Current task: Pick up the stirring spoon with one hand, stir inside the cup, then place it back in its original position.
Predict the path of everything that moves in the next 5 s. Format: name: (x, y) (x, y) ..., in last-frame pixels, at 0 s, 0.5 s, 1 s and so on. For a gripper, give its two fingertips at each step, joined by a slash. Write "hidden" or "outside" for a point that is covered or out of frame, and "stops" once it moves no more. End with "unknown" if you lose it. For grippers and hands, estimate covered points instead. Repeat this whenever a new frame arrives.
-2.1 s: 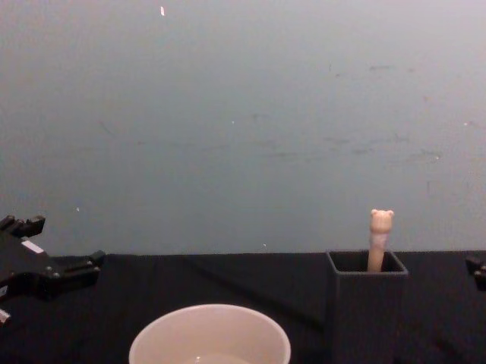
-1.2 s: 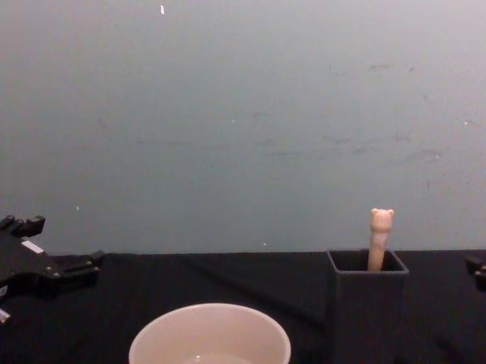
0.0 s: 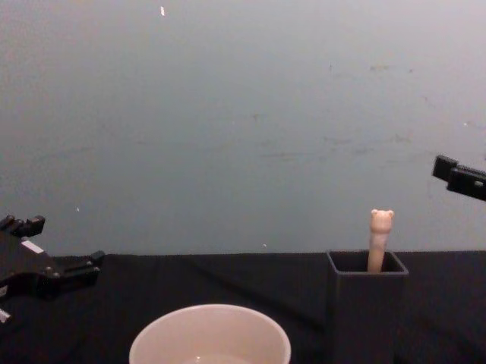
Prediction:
spoon with beige bear handle: (372, 296) (372, 296) (372, 296) (372, 296) (372, 296) (372, 296) (373, 295) (374, 295) (374, 294) (373, 281) (374, 238)
robot's right gripper: (440, 166)/outside (397, 203)/(446, 183) (370, 235)/(418, 213) (359, 237)/(406, 217) (355, 236)/(403, 217) (356, 237)/(403, 218) (361, 233)/(396, 219) (375, 229)/(387, 224) (376, 229)/(387, 224) (373, 220)/(383, 216) (383, 166)/(394, 162)

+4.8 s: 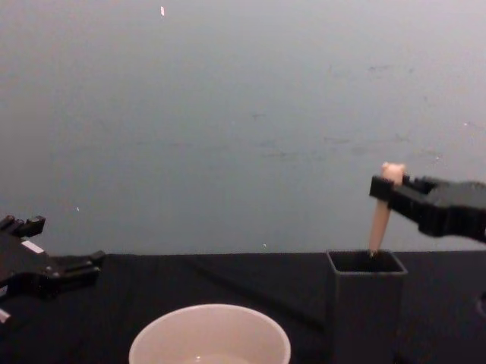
spoon with beige bear handle: (373, 256) (377, 203) (353, 184) (329, 164) (290, 195) (258, 233) (248, 264) (244, 294) (238, 314) (219, 319) (195, 317)
robot's right gripper: (379, 185)/(390, 181) (391, 131)/(402, 129) (396, 77)/(407, 76) (349, 77)/(359, 76) (289, 119)/(300, 115) (255, 156)/(266, 150) (241, 189)/(251, 181) (236, 221)/(245, 212) (229, 245)/(239, 235) (209, 248)/(219, 238) (184, 246)/(195, 237)

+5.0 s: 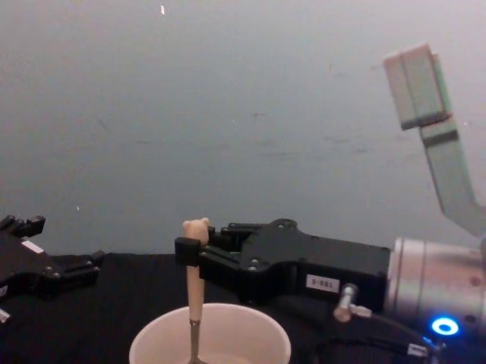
spoon with beige bear handle: (195, 317) (195, 294) (226, 295) (212, 313) (197, 331) (179, 317) (200, 299) (225, 299) (215, 308) (186, 306) (210, 304)
robot's right gripper: (184, 246)/(195, 237) (184, 229)/(195, 222) (215, 232)/(225, 224) (217, 241)/(227, 232) (185, 259)/(196, 249) (159, 248)/(170, 239) (188, 232)/(198, 224) (216, 234)/(226, 226) (203, 240)/(212, 231) (172, 240)/(183, 231) (190, 238)/(200, 230)

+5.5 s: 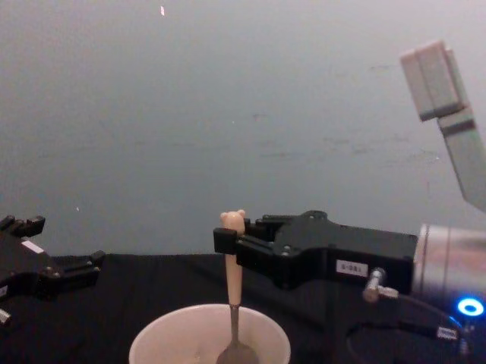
spoon with beige bear handle: (235, 303) (227, 326) (193, 320) (213, 292) (233, 264) (259, 223) (289, 173) (320, 124) (340, 148) (361, 172) (377, 198)
robot's right gripper: (222, 237)/(232, 229) (215, 254)/(225, 245) (179, 249)/(190, 240) (193, 236)/(203, 228) (222, 216)/(232, 208) (244, 140)/(253, 135) (273, 77)/(283, 75) (327, 46)/(336, 45) (375, 56)/(384, 54) (388, 84)/(398, 82) (379, 124)/(389, 122)

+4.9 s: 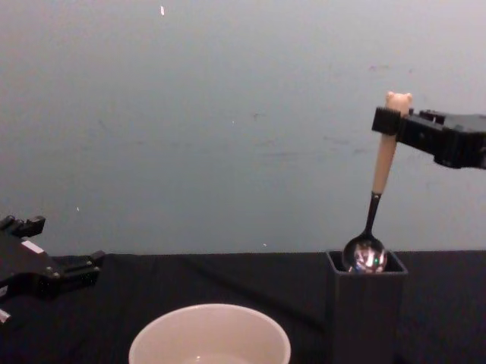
spoon with beige bear handle: (377, 191) (375, 227) (372, 263) (369, 299) (370, 302) (371, 302) (370, 301) (356, 300) stops
robot's right gripper: (381, 119)/(390, 117) (372, 158)/(381, 155) (363, 208)/(372, 204) (361, 231)/(370, 227) (364, 235)/(374, 231) (364, 235)/(374, 230) (364, 234)/(374, 230) (354, 237)/(378, 226) (346, 242)/(388, 223) (357, 204)/(404, 186) (432, 190)/outside

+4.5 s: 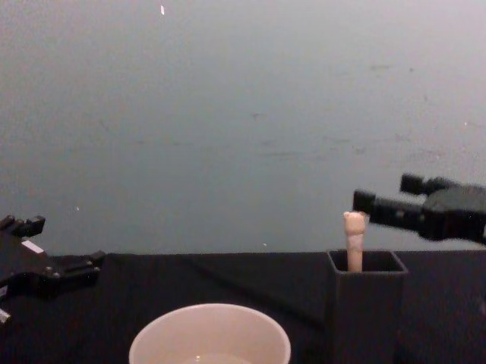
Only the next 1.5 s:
robot's right gripper: (357, 204)/(404, 186) (432, 190)/outside (444, 289)/outside (443, 292)/outside

